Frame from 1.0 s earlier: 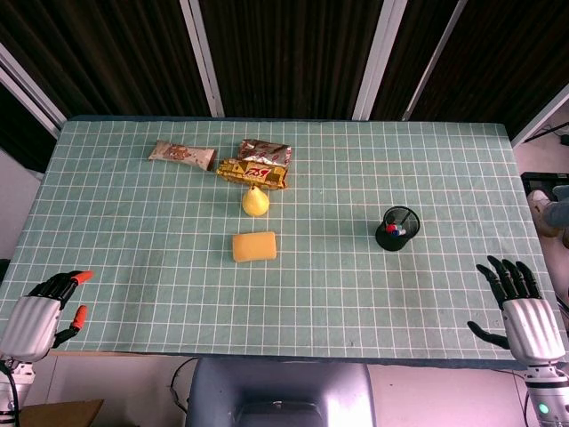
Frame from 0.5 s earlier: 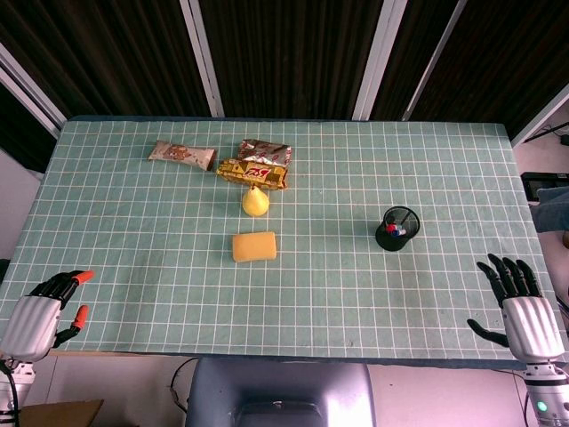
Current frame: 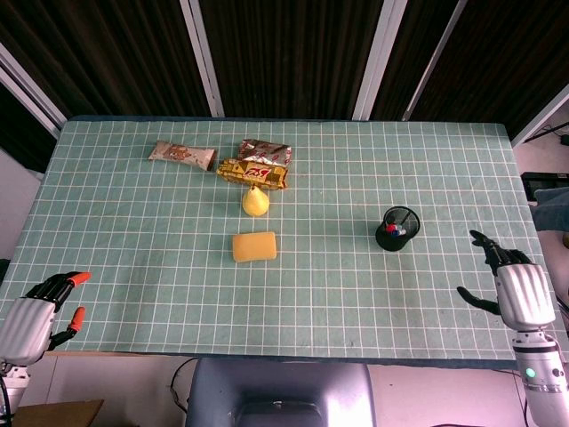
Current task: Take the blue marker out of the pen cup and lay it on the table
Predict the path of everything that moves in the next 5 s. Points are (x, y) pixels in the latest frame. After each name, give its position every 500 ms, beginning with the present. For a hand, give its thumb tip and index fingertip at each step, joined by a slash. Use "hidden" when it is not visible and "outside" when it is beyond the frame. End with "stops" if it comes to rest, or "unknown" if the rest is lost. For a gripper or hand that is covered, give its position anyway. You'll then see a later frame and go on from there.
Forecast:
white marker with blue cap: (397, 233) (397, 233) (397, 233) (397, 233) (397, 233) (397, 233) (397, 233) (397, 233) (397, 232) (402, 228) (424, 230)
left robot hand: (82, 309)/(90, 274) (81, 310)/(89, 275) (78, 310)/(86, 275) (76, 310)/(84, 275) (74, 310)/(82, 275) (73, 310)/(80, 275) (69, 309)/(76, 273) (68, 309)/(74, 273) (67, 309)/(73, 273) (67, 308)/(72, 273) (62, 307)/(67, 271)
right robot hand: (458, 288)/(471, 232) (427, 263)/(432, 230) (409, 247)/(413, 223) (404, 247)/(405, 224) (399, 243)/(402, 223) (398, 242)/(398, 223) (396, 241)/(397, 224) (395, 240)/(395, 224) (397, 238)/(397, 226) (408, 231)/(408, 220) (433, 241)/(436, 230)

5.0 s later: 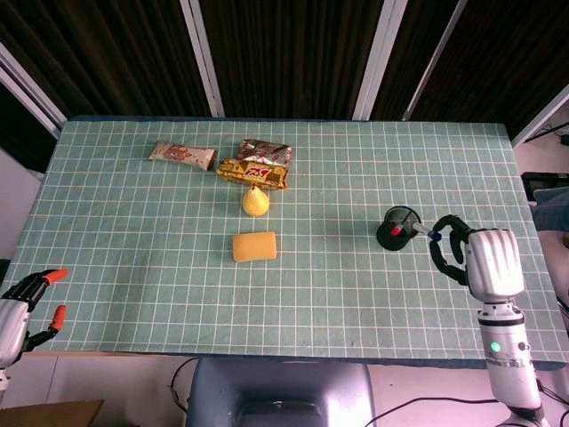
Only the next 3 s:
white marker with blue cap: (424, 230) (416, 271) (392, 262) (375, 250) (368, 245) (352, 249) (342, 254)
right robot hand: (433, 241)/(436, 230) (418, 279)/(418, 267) (392, 268)/(391, 256) (374, 256)/(373, 244) (369, 250)/(367, 235) (373, 250)/(368, 214) (390, 252)/(392, 193)

